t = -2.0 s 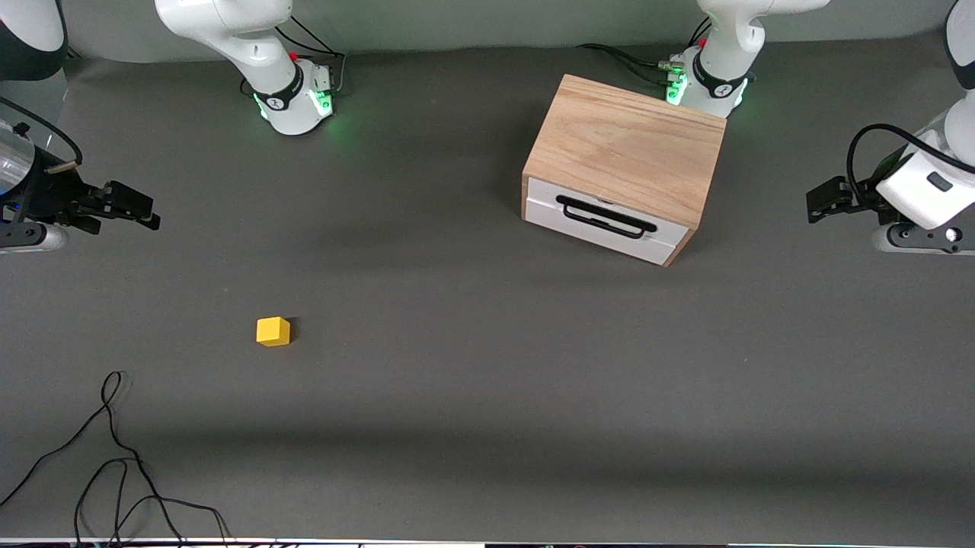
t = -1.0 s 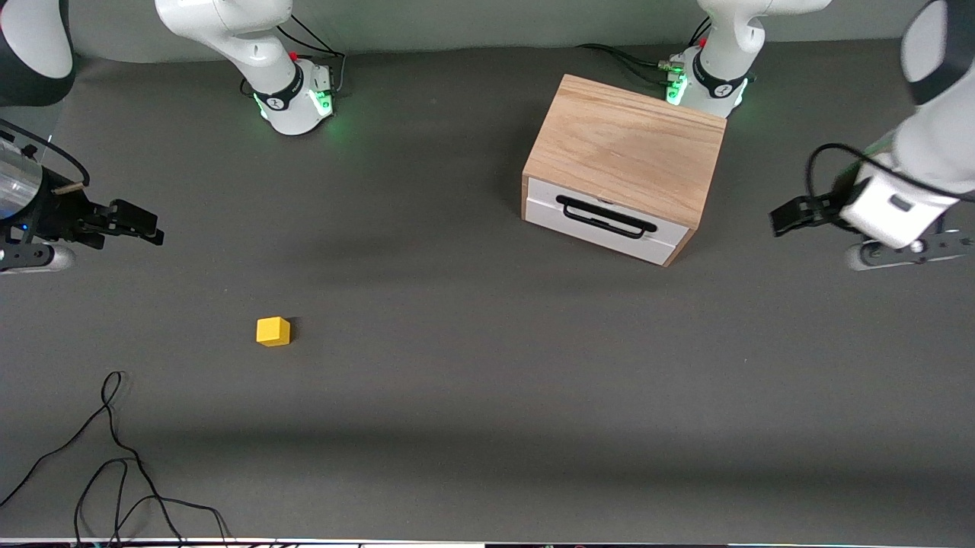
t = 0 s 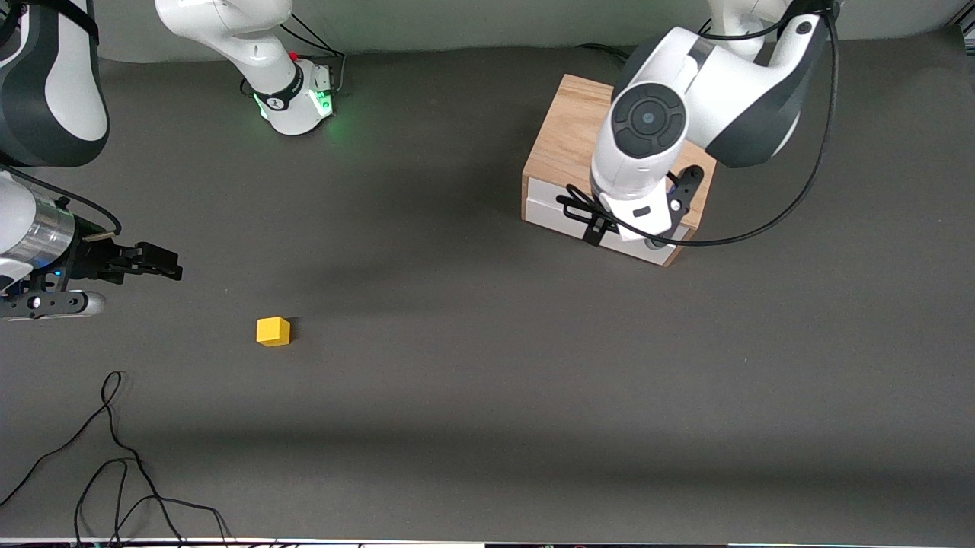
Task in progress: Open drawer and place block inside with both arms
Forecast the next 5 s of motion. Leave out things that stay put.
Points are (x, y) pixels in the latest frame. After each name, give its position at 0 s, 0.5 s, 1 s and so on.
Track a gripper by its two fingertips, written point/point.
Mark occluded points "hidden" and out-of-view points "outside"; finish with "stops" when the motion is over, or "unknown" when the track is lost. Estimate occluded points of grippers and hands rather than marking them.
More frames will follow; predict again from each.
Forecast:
white-fronted wooden drawer with black handle: (617, 174) (617, 174) (617, 174) (617, 174) (616, 176) (612, 188) (607, 204) (604, 212) (602, 222) (599, 234) (596, 245)
robot's left gripper: (597, 232)/(621, 187) (591, 244)/(612, 201) (586, 262)/(604, 222) (589, 258)/(607, 219) (585, 267)/(602, 228) (578, 286)/(595, 246) (571, 302)/(589, 263) (569, 312)/(587, 273) (567, 324)/(585, 285) (562, 342)/(581, 303) (567, 360)/(589, 320)
robot's right gripper: (125, 278)/(178, 274) (128, 284)/(181, 280) (128, 284)/(181, 281) (133, 284)/(186, 280) (135, 285)/(188, 280) (136, 285)/(190, 281) (137, 285)/(190, 281) (137, 286)/(190, 282) (167, 312)/(217, 308) (203, 326)/(248, 322) (233, 338)/(274, 333)

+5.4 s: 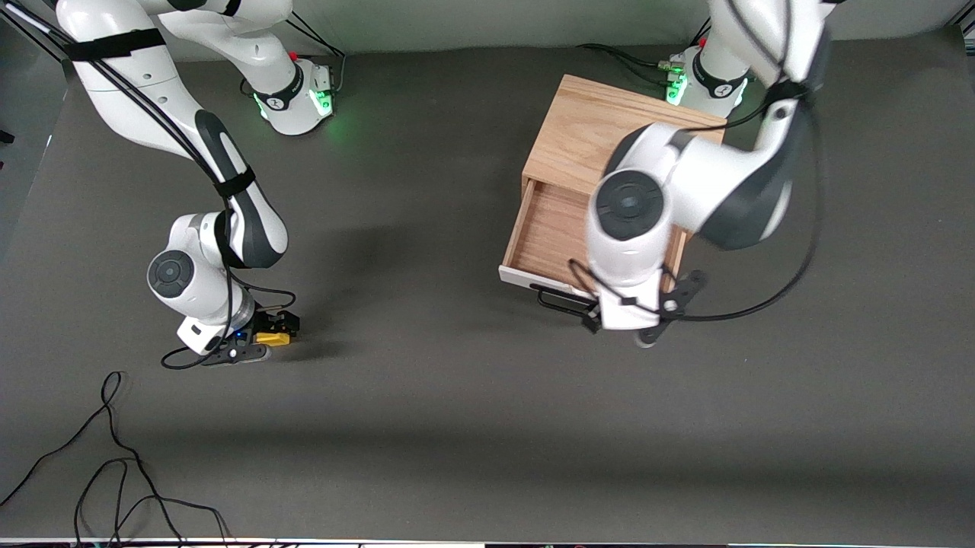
yellow block: (273, 330) (274, 331) (278, 330) (296, 320) (330, 286) (438, 249) (523, 235) (566, 235) (571, 239) stops
robot's left gripper: (600, 323)/(634, 285) (739, 274)/(791, 246) (810, 223)/(870, 213) (806, 213)/(868, 213) (810, 213)/(873, 216) (809, 216)/(872, 217) stops
robot's right gripper: (252, 338)/(291, 333) (255, 337)/(293, 332) (265, 337)/(287, 334) (282, 328)/(307, 326) (305, 291)/(334, 293) (426, 243)/(456, 249) (532, 232)/(560, 236) (551, 241)/(577, 245) (559, 237)/(584, 241) (563, 235)/(588, 240) (555, 232)/(599, 240)

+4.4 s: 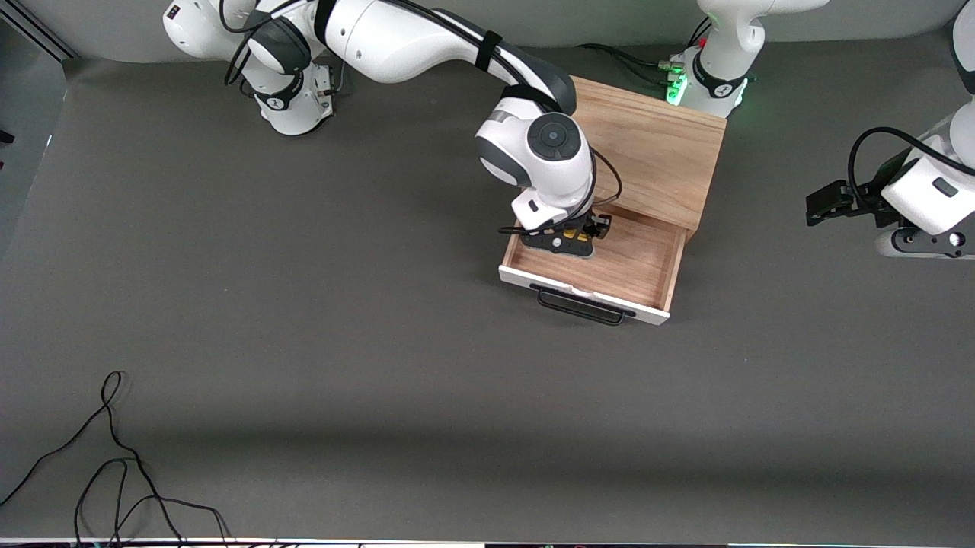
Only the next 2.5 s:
robot's right gripper: (563, 235)/(588, 239) (555, 232)/(597, 240) (513, 233)/(561, 243) (332, 263)/(383, 276) (120, 239)/(167, 247) (102, 235)/(152, 242)

